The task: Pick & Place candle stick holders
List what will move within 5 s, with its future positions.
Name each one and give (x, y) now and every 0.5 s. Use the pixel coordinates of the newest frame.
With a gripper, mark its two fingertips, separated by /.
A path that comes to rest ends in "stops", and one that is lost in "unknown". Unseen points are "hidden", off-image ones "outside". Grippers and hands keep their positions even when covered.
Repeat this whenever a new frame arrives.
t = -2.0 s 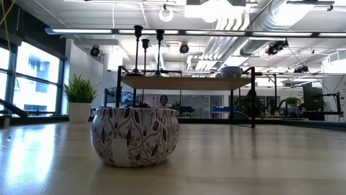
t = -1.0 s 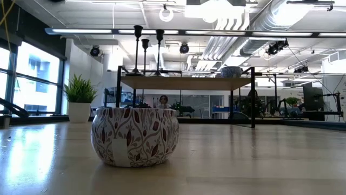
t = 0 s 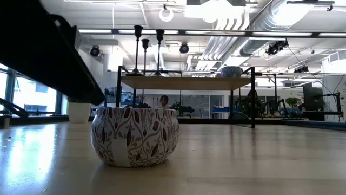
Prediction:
white candle tin with red floral pattern: (135, 137) (135, 137) (135, 137) (136, 137) (136, 137) (137, 137) (137, 137) (141, 135) (145, 133) (149, 131) (174, 134)
robot's left gripper: (98, 98)/(83, 87) (101, 116)/(88, 122) (106, 111)/(101, 115) (119, 120)/(123, 122) (132, 129)/(143, 128) (128, 145)/(135, 157) (136, 148)/(151, 166) (135, 150)/(149, 169) (137, 150)/(149, 163) (139, 147)/(152, 160) (142, 147)/(153, 157)

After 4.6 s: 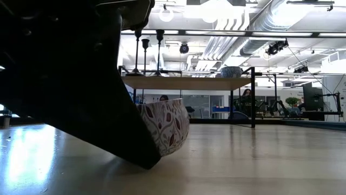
white candle tin with red floral pattern: (150, 131) (180, 134) (184, 135) (189, 134) (191, 134) (194, 134) stops
robot's left gripper: (140, 147)/(153, 159) (142, 147)/(154, 157) (145, 142)/(158, 151) (154, 134)/(172, 139) (156, 130)/(174, 134) (157, 127)/(174, 133) (158, 126)/(174, 134) (158, 125)/(175, 131) (158, 126)/(174, 133) (124, 171)/(130, 178) (29, 1)/outside

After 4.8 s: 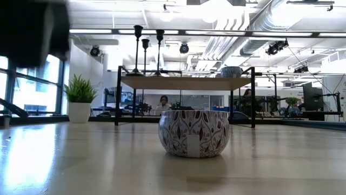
robot's left gripper: (42, 112)/outside outside outside outside outside outside outside outside outside outside outside
robot's right gripper: outside outside outside outside outside/(237, 42) (191, 64)/(219, 96) (181, 87)/(216, 120) (173, 90)/(217, 127) (157, 83)/(207, 125) (183, 64)/(225, 101) outside/(217, 32)

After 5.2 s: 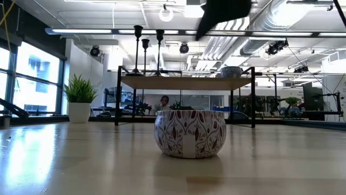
white candle tin with red floral pattern: (190, 134) (190, 134) (190, 134) (190, 134) (190, 134) (190, 134) (192, 134) (197, 134) (229, 54) hidden (205, 12)
robot's right gripper: outside/(200, 38) (141, 10)/(192, 57) (154, 56)/(211, 92) (167, 100)/(220, 118) (157, 132)/(210, 140) (148, 153)/(201, 154) (162, 158)/(205, 156) (178, 160)/(209, 155) (220, 78)/(240, 89) outside/(225, 8) (195, 2)/(204, 14)

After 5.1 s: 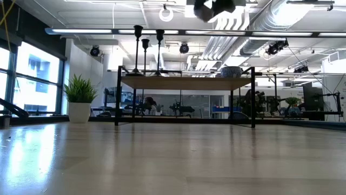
white candle tin with red floral pattern: (205, 12) (202, 51) (206, 67) (206, 68) (207, 68) (206, 68) (206, 70) (205, 74) stops
robot's right gripper: (195, 8)/(204, 19) (196, 50)/(202, 55) (201, 69)/(206, 73) (203, 69)/(208, 73) (202, 69)/(208, 73) (201, 69)/(207, 73) (201, 69)/(207, 73) (200, 79)/(206, 82) (199, 79)/(206, 82) (196, 78)/(203, 83) (200, 81)/(208, 82)

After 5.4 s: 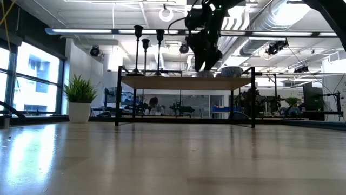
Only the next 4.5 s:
robot's right gripper: (197, 71)/(205, 74) (190, 30)/(197, 38) outside outside outside outside outside outside outside outside

